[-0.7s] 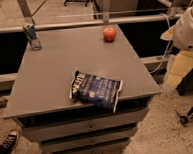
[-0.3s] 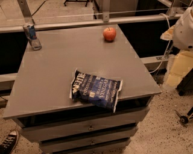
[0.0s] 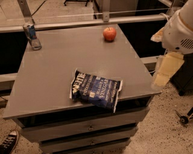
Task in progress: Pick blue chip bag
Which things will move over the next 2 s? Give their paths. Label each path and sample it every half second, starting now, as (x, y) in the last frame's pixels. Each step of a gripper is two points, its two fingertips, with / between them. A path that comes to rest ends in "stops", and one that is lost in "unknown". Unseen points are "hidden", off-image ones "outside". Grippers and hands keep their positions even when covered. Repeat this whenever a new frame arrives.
robot gripper: (156, 88)/(151, 39) (128, 93)/(130, 50) (109, 98)/(115, 61) (97, 100)/(105, 70) (93, 94)/(99, 77)

